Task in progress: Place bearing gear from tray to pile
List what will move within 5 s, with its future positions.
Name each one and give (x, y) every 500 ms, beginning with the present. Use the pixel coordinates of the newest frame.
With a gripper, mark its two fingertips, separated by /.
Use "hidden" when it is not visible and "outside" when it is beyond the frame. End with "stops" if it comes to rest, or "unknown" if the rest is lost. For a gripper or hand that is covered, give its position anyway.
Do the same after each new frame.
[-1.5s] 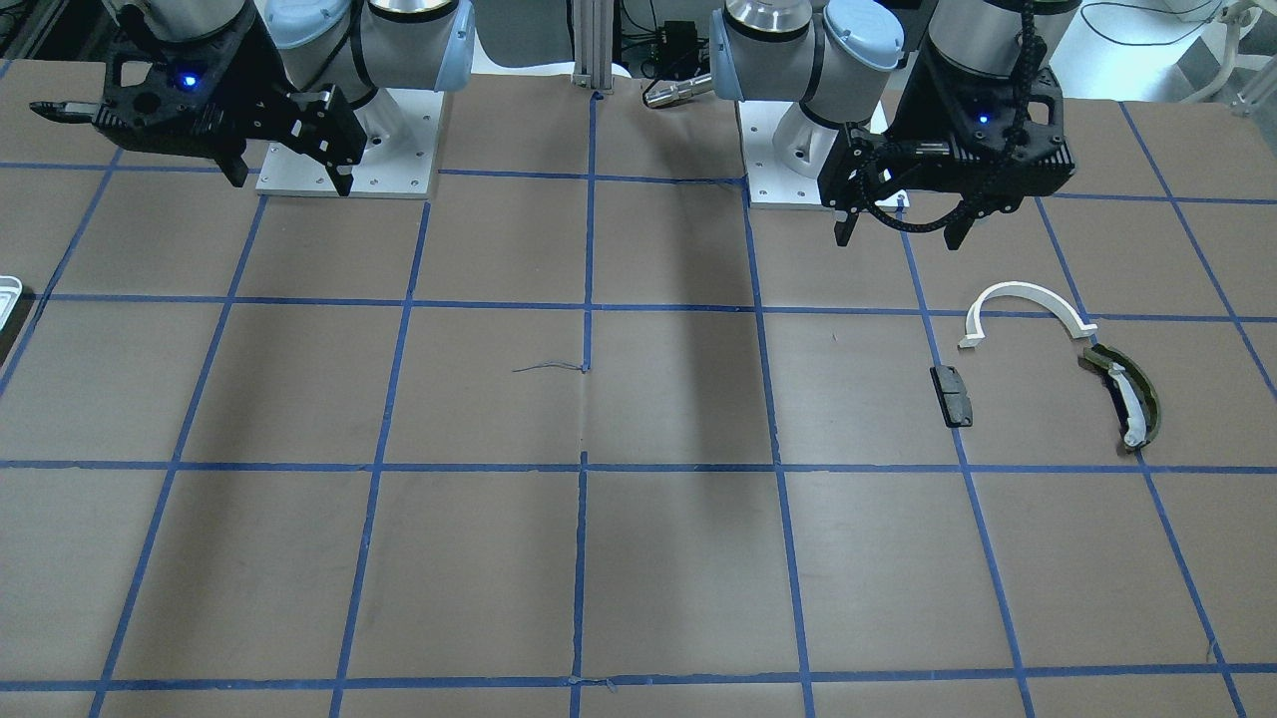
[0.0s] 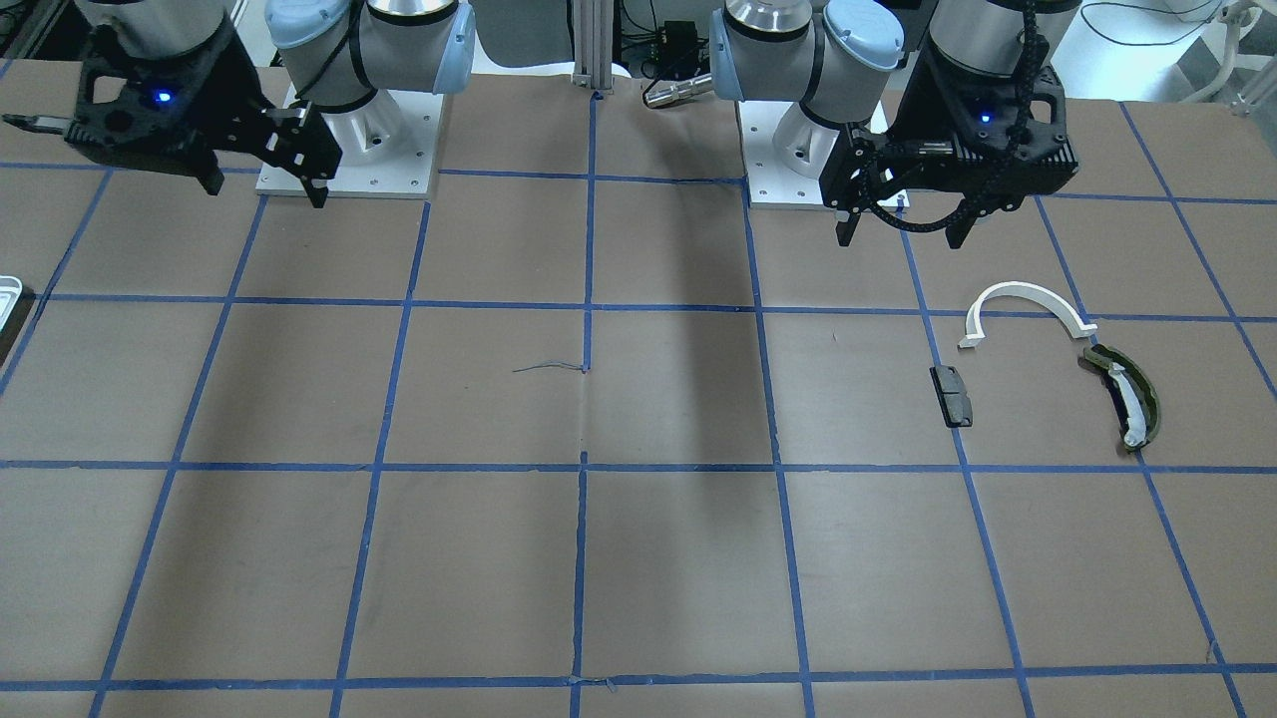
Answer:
robot's right gripper: (233, 213)/(139, 193) (48, 244)/outside outside outside outside outside outside outside outside outside (29, 374)/(17, 376)

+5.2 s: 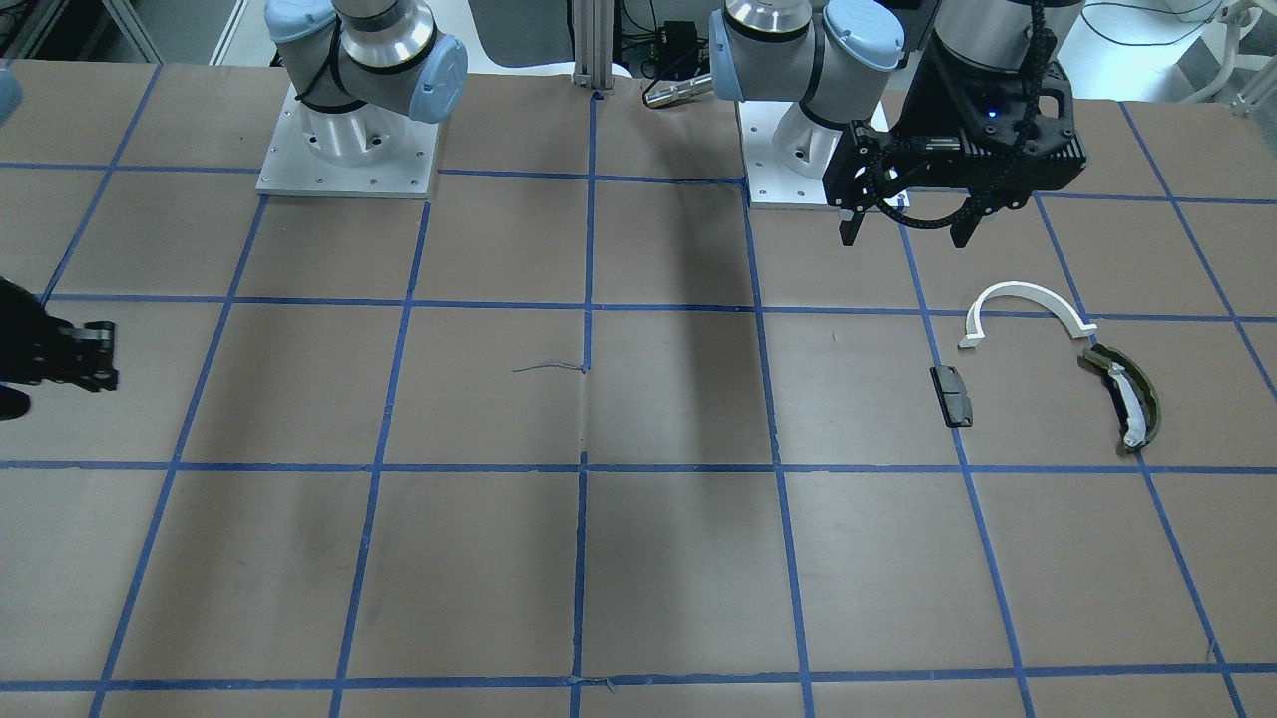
robot's left gripper: (950, 242)/(850, 240) (950, 243)/(850, 240) (950, 243)/(850, 241) (949, 243)/(850, 241) (949, 242)/(849, 240) (946, 244)/(846, 243) (859, 287)/(764, 286) (697, 371)/(612, 372) (626, 393)/(550, 393) (623, 399)/(555, 404) (620, 395)/(556, 403)
robot's right gripper: (125, 382)/(114, 383) (362, 387)/(352, 386) (526, 396)/(517, 395) (608, 398)/(600, 397) (611, 396)/(593, 393) (556, 424)/(486, 410) (279, 416)/(193, 409) (38, 360)/outside outside outside outside

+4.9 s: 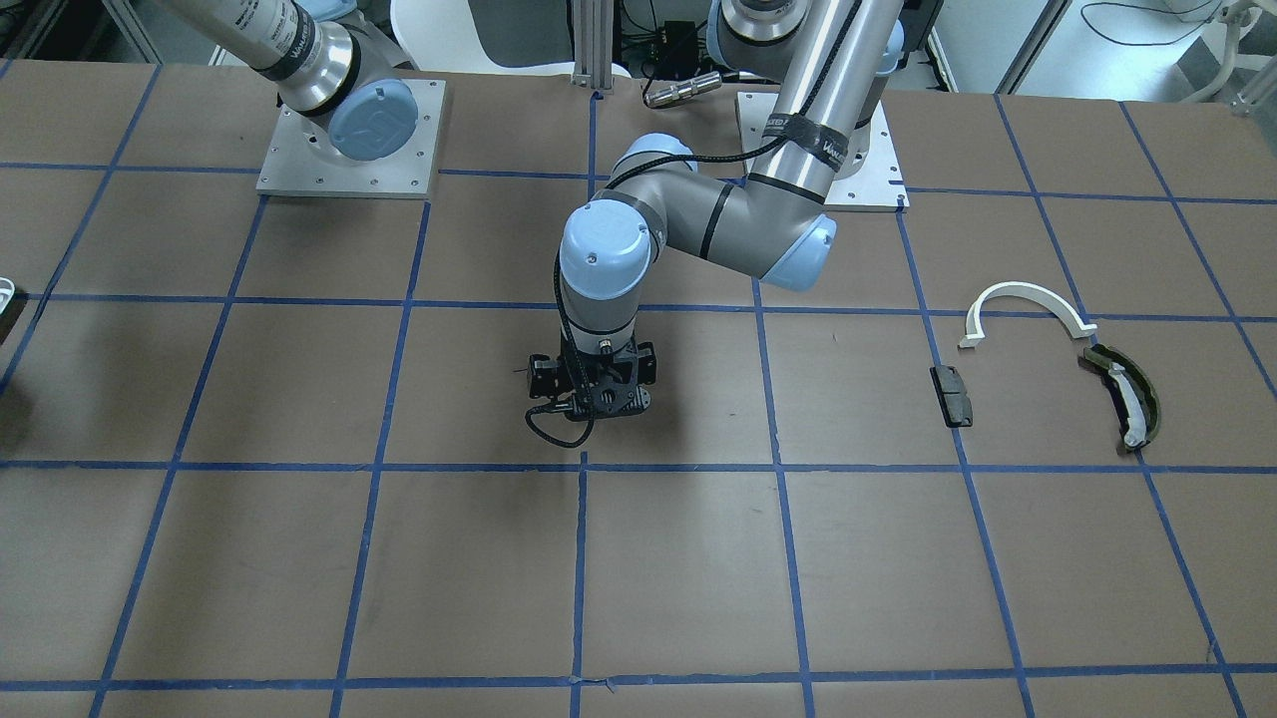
robot's left gripper: (621, 395)/(555, 403) (610, 401)/(565, 406) (598, 405)/(581, 408) (653, 416)/(635, 417) (864, 427)/(845, 426) (1000, 417)/(982, 415) (1037, 418)/(1020, 416) (1046, 419)/(1023, 416) (1095, 426)/(1030, 419) (1078, 443)/(1007, 440) (952, 453)/(876, 450)
robot's right gripper: outside outside outside outside outside (119, 411)/(100, 406) (372, 419)/(354, 412) (554, 412)/(537, 406) (601, 411)/(585, 406) (567, 425)/(510, 407) (393, 373)/(316, 354)

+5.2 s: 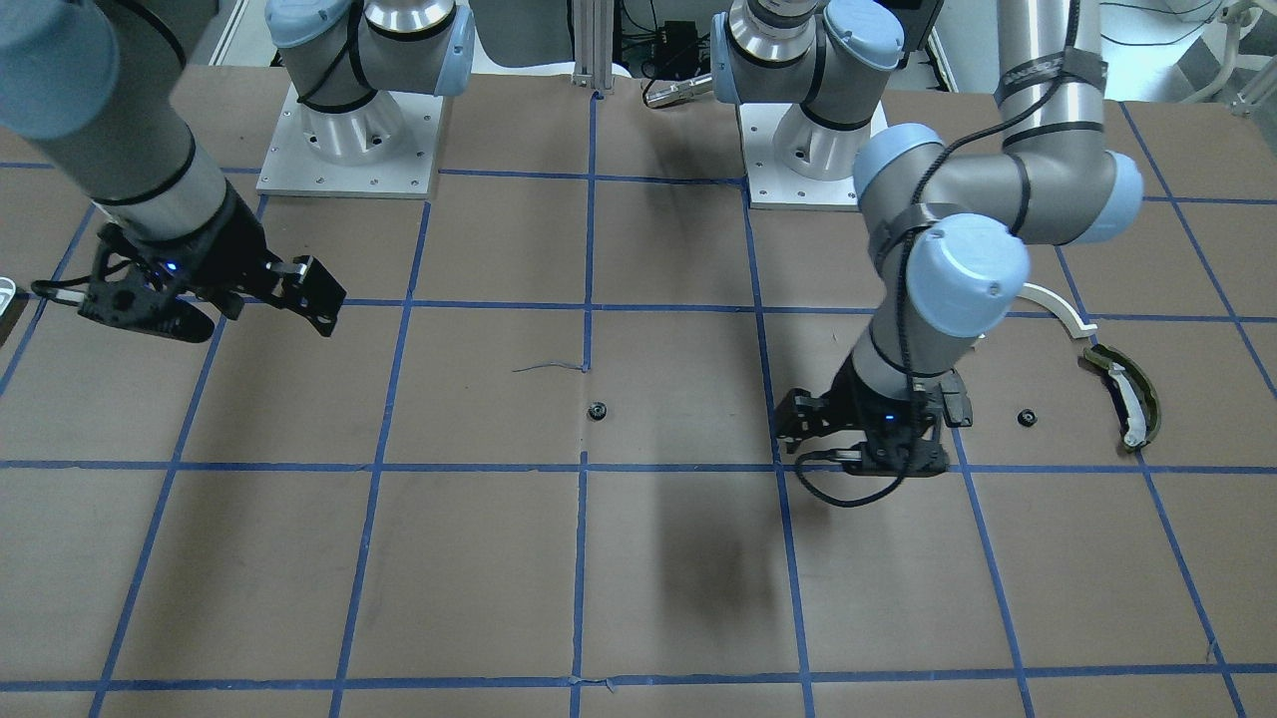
robot's left gripper: (870, 446)/(794, 445) (691, 418)/(618, 418) (620, 409)/(551, 415) (616, 406)/(555, 416) (615, 411)/(570, 420) (602, 414)/(585, 417) (653, 418)/(635, 422) (869, 424)/(850, 425) (1025, 412)/(1007, 410) (1044, 425)/(1027, 423) (1012, 422)/(997, 419)
robot's right gripper: (332, 330)/(248, 313) (272, 235)/(170, 225) (346, 217)/(242, 214) (350, 217)/(249, 214) (344, 217)/(244, 213) stops

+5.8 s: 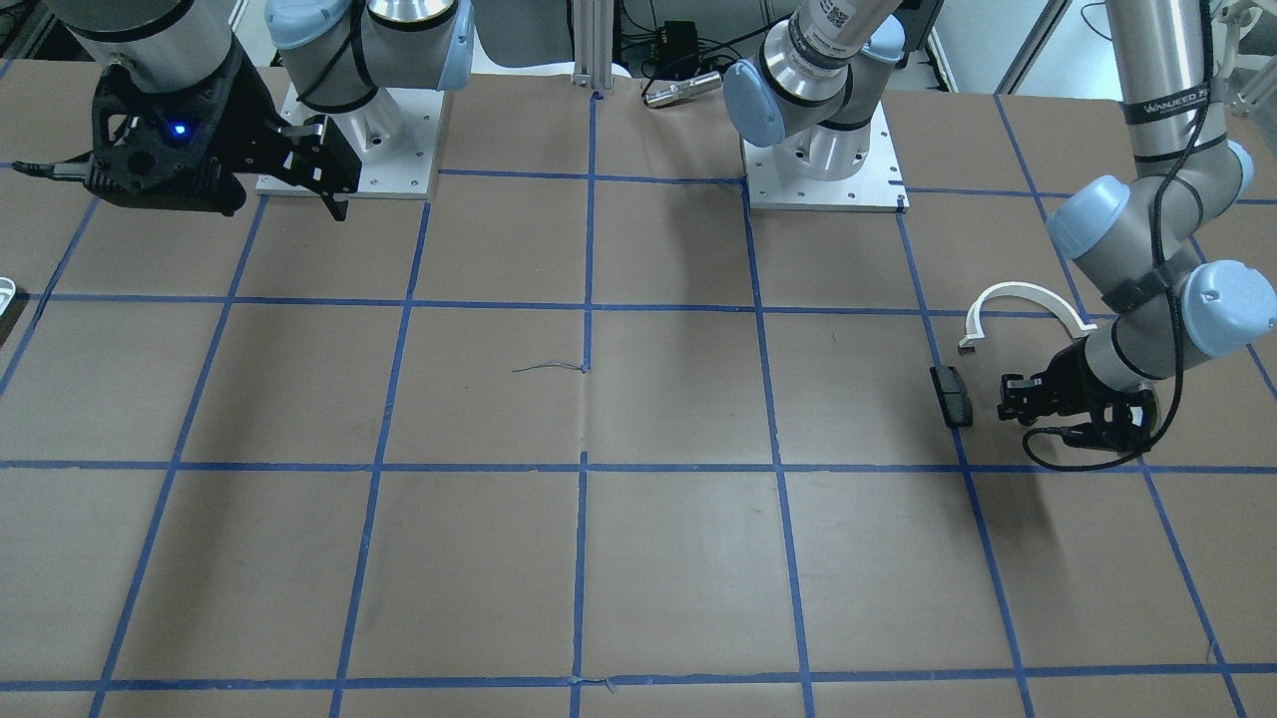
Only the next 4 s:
robot's left gripper: (1013, 416)/(998, 414) (1019, 414)/(1001, 412) (1064, 418)/(999, 414) (1009, 407)/(931, 403) (936, 293)/(836, 282) (928, 252)/(826, 241) (949, 257)/(848, 253) (950, 248)/(850, 245) (950, 246)/(850, 242)

